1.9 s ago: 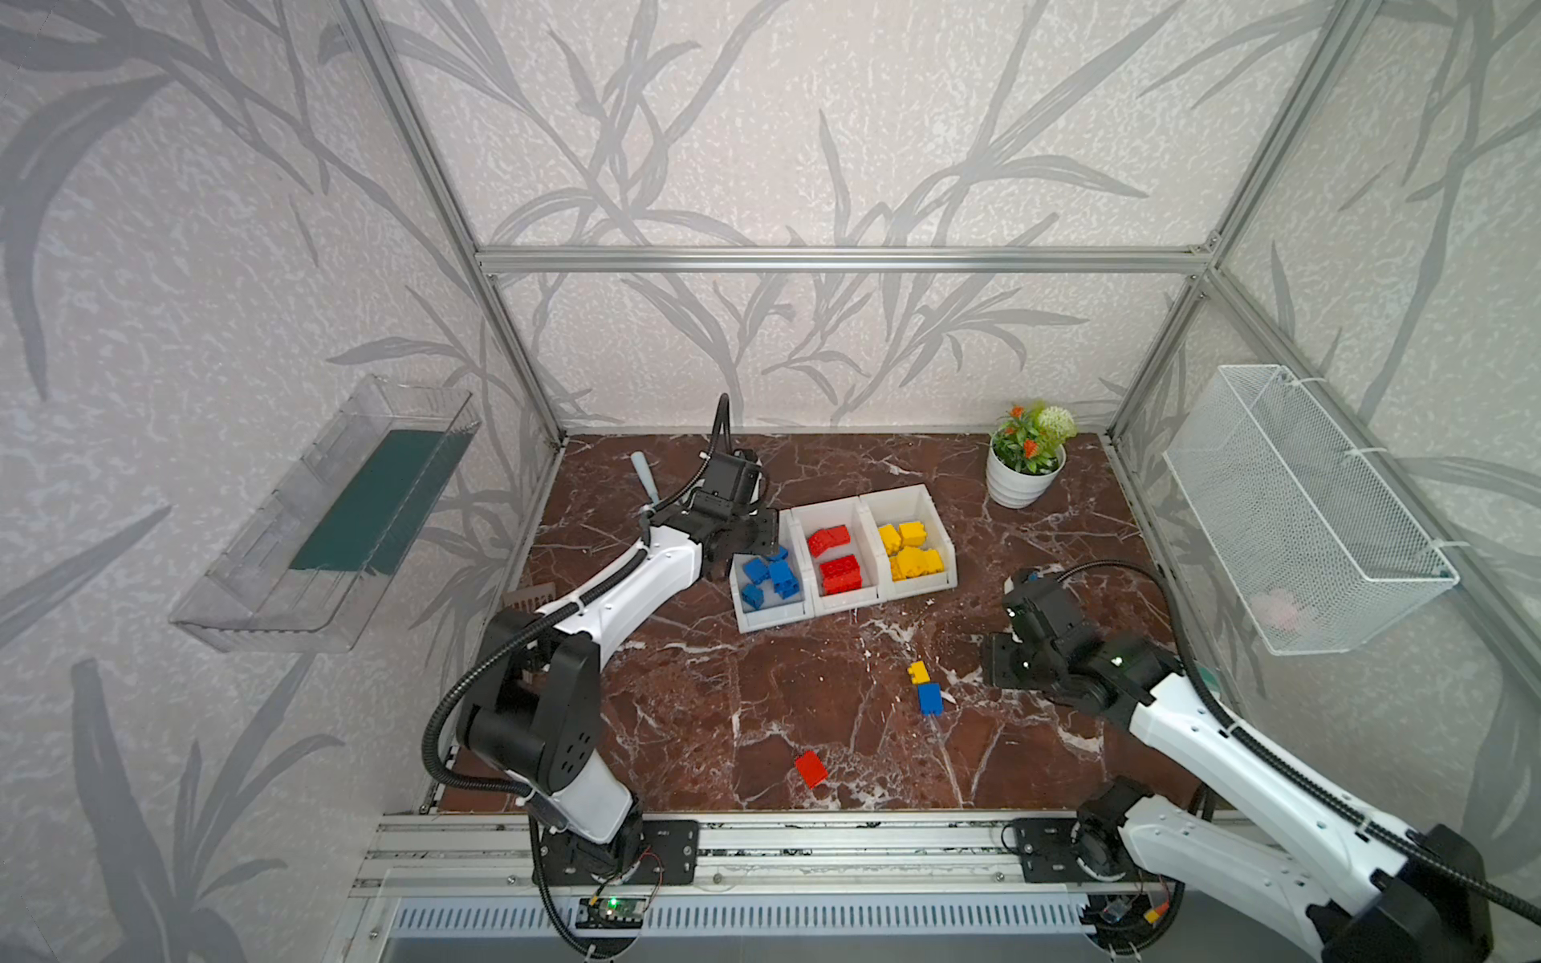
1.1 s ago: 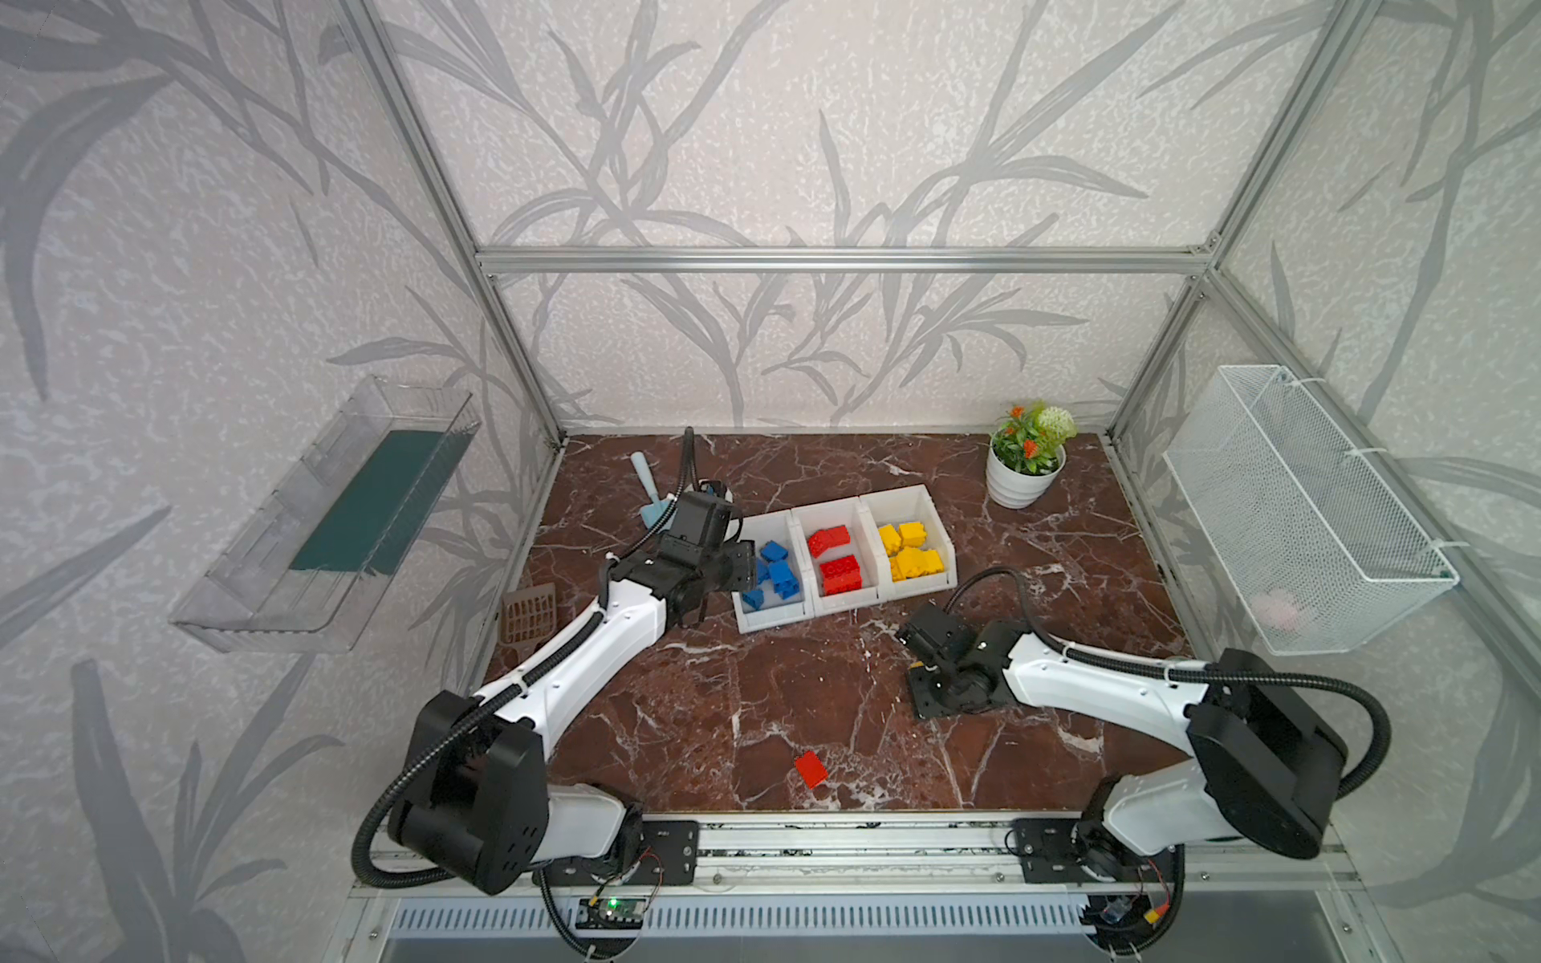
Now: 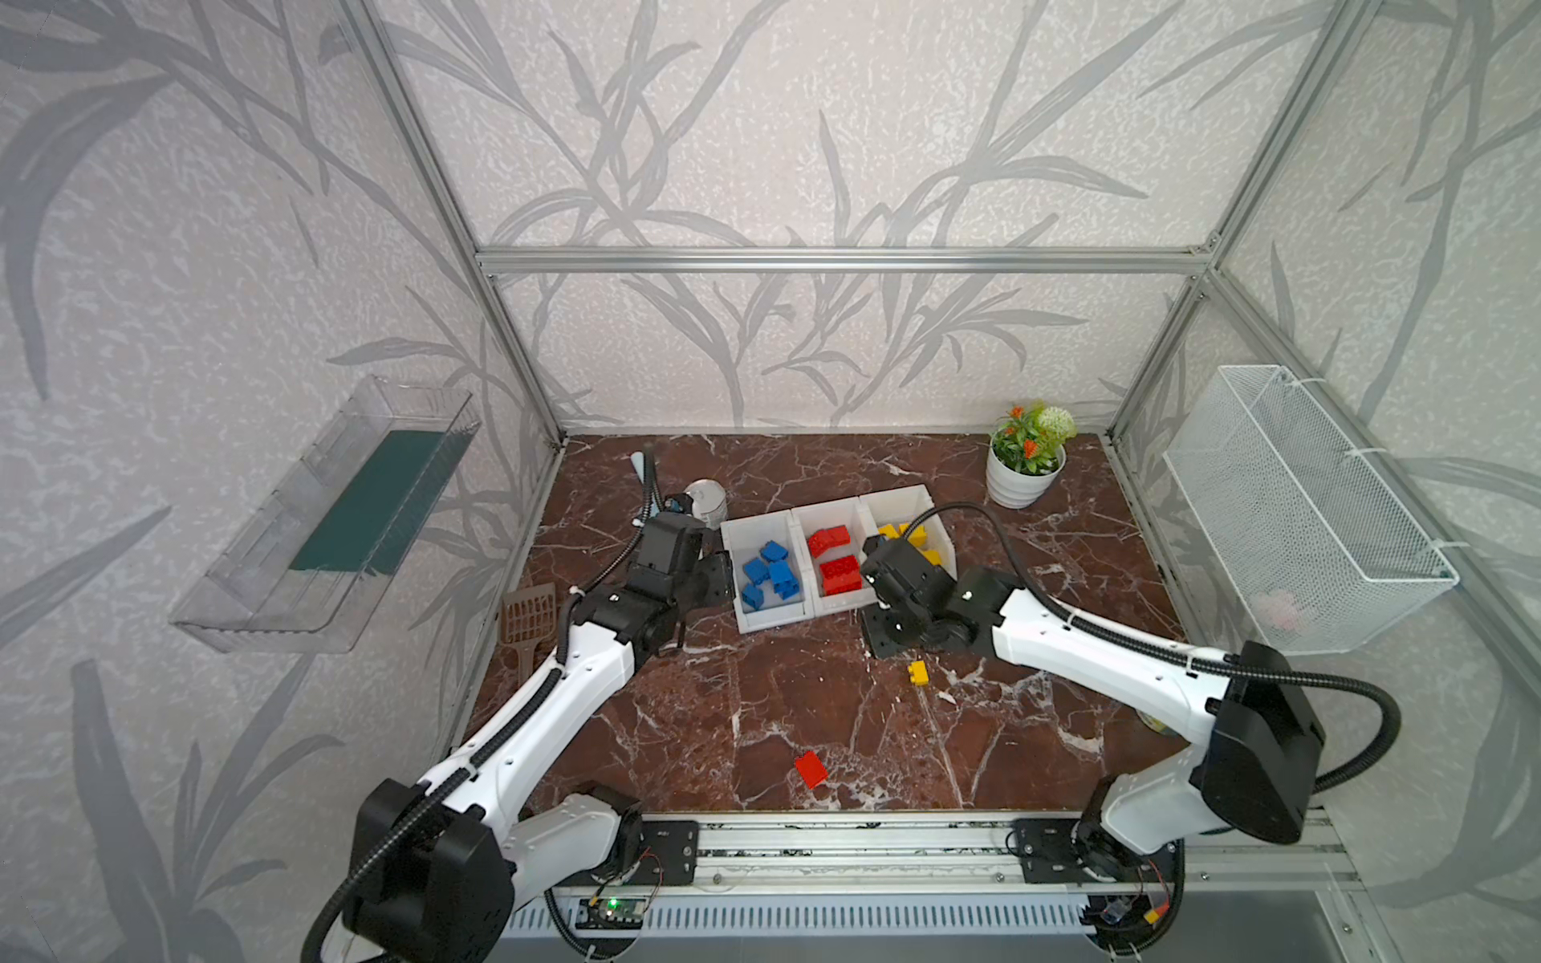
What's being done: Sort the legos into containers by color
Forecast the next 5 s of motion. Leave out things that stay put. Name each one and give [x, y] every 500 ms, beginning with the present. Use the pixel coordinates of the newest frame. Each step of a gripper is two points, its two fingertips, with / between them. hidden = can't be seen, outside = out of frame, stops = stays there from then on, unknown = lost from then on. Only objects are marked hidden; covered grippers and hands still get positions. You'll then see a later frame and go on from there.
robot's left gripper: [694, 568]/[731, 563] [685, 595]/[721, 589] [691, 610]/[726, 603] [712, 631]/[749, 629] [762, 685]/[800, 699] [784, 728]/[815, 759] [798, 745]/[824, 776] [809, 746]/[833, 777] [805, 750]/[829, 782] [794, 754]/[821, 783] [795, 760]/[815, 782]
robot's right gripper: [865, 633]/[882, 627] [750, 544]/[765, 537] [746, 556]/[771, 543] [795, 562]/[823, 549] [896, 632]/[925, 622] [946, 656]/[978, 651] [967, 664]/[1001, 662] [980, 669]/[1015, 668] stops

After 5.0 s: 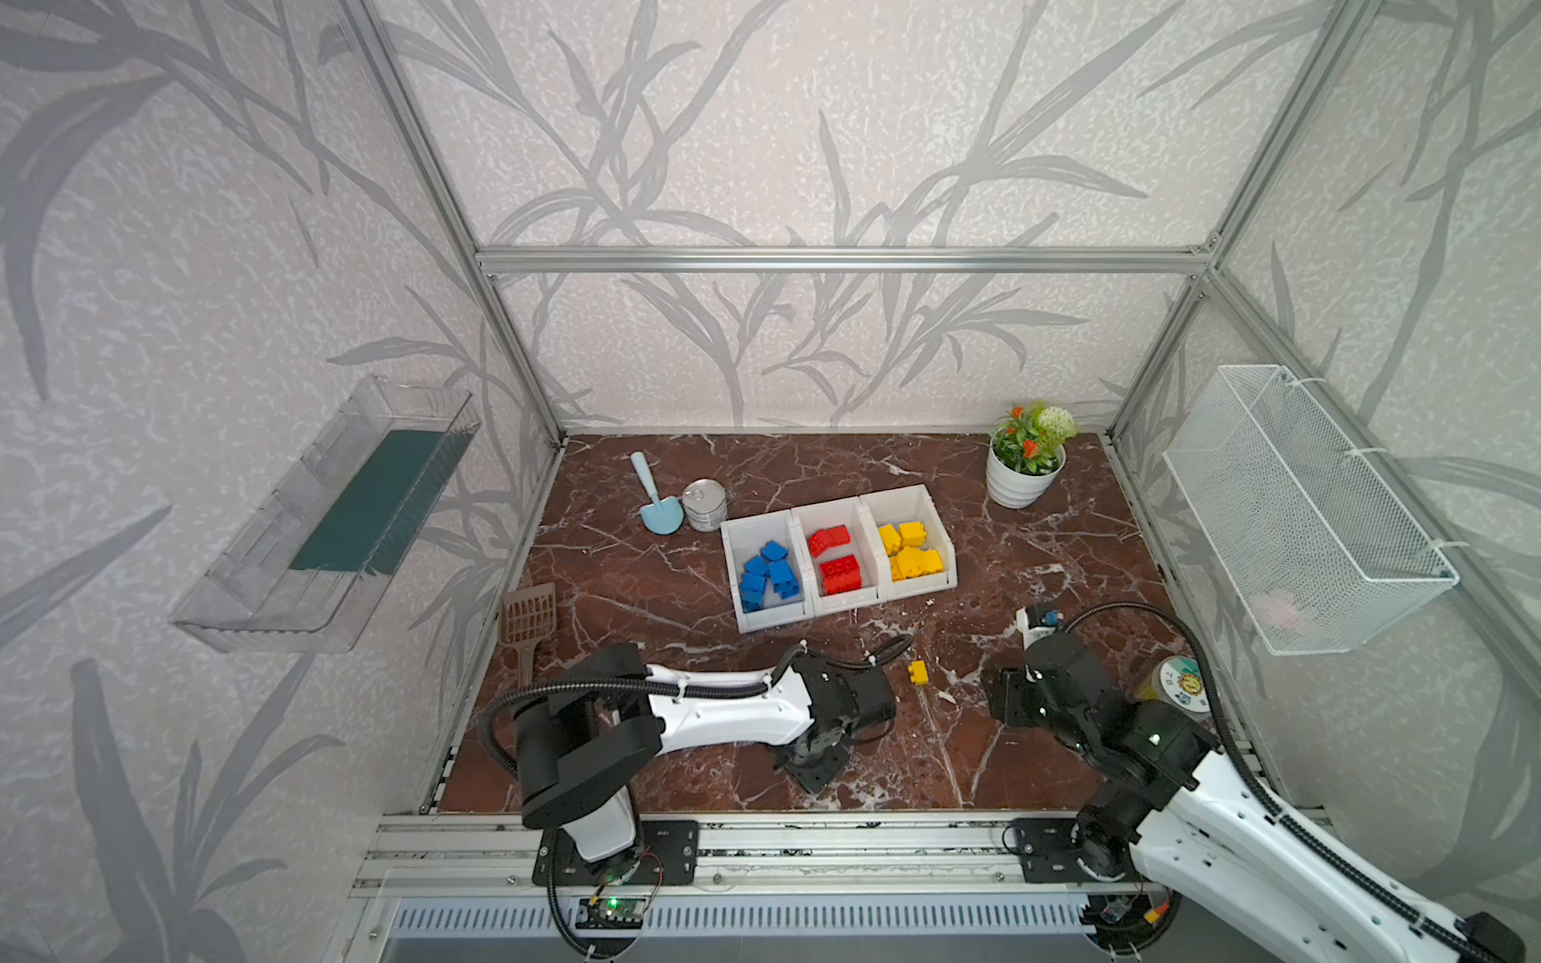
yellow lego brick: [917, 672] [917, 672] [917, 672] [917, 672] [917, 672] [917, 672] hidden hidden hidden [913, 544] [913, 544]
robot's left gripper: [795, 760]/[815, 782] [840, 689]/[859, 708] [840, 548]/[860, 558] [834, 530]/[862, 541] [813, 535]/[843, 543] [790, 543]/[821, 549] [782, 545]/[814, 549] [771, 548]/[804, 552] [745, 551]/[781, 554] [703, 561]/[742, 560] [597, 581]/[661, 568]
robot's right gripper: [984, 676]/[1019, 676] [989, 680]/[1024, 682] [989, 676]/[1024, 679] [975, 662]/[1012, 663] [946, 659]/[981, 658] [916, 668]/[944, 664] [910, 673]/[928, 669] [915, 655]/[927, 653] [899, 511]/[911, 509] [896, 514]/[934, 508] [993, 531]/[1055, 526]

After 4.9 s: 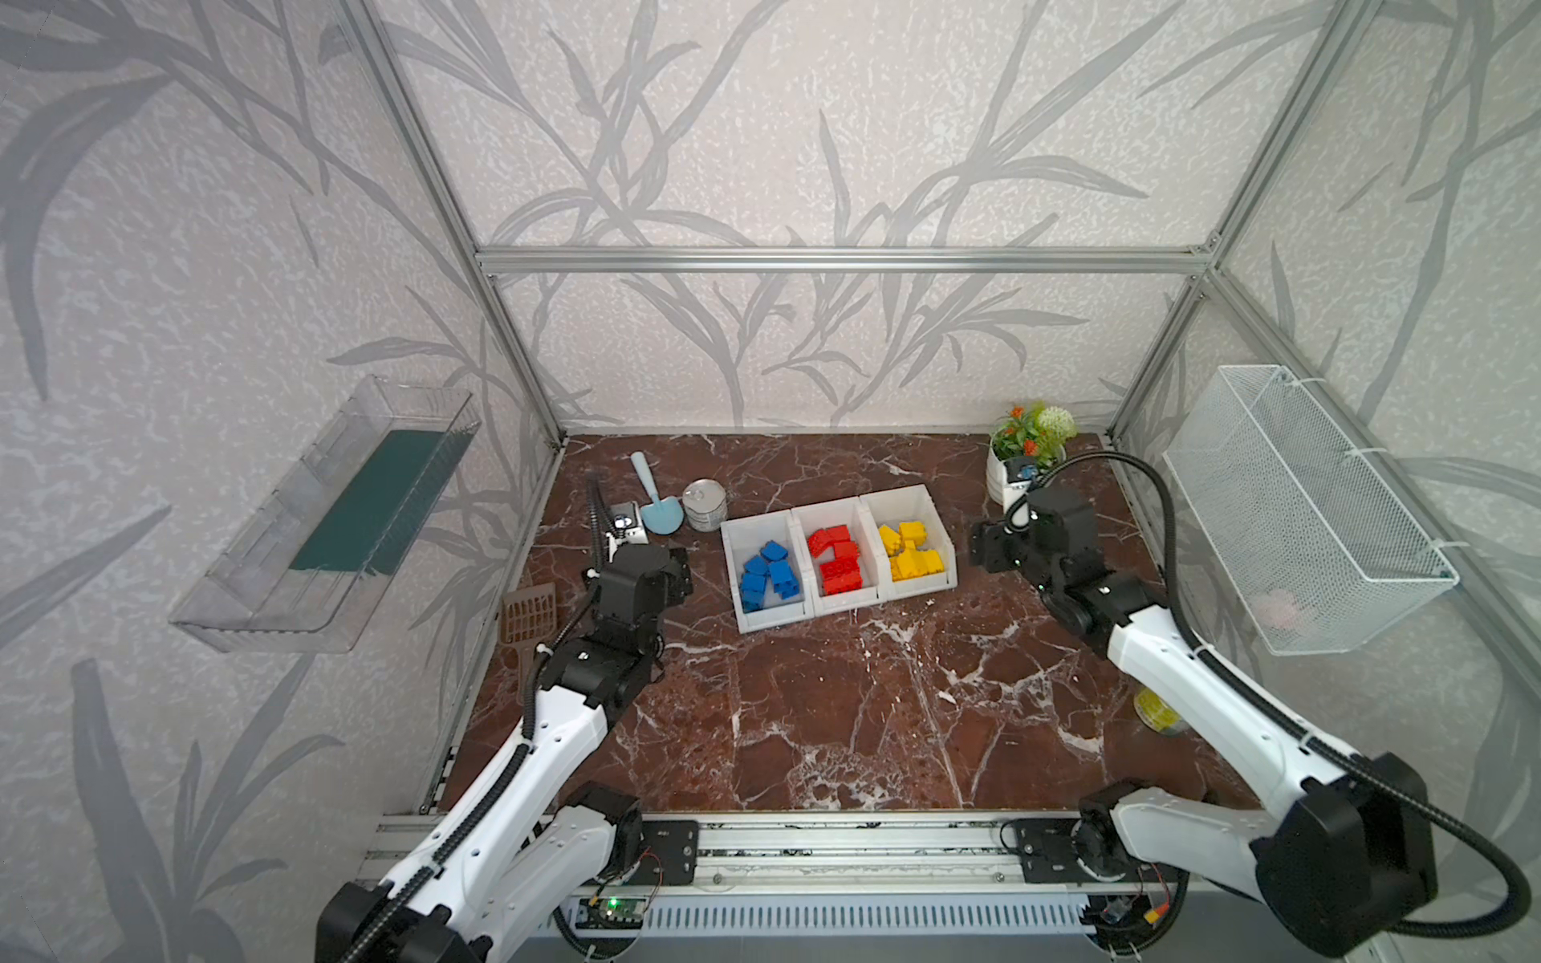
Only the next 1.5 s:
robot's left gripper: [615, 554]/[673, 544] [580, 590]/[639, 572] [594, 568]/[651, 555] [596, 562]/[654, 551]
robot's right gripper: [965, 520]/[1016, 512] [991, 583]/[1049, 577] [997, 562]/[1055, 560] [997, 561]/[1054, 558]

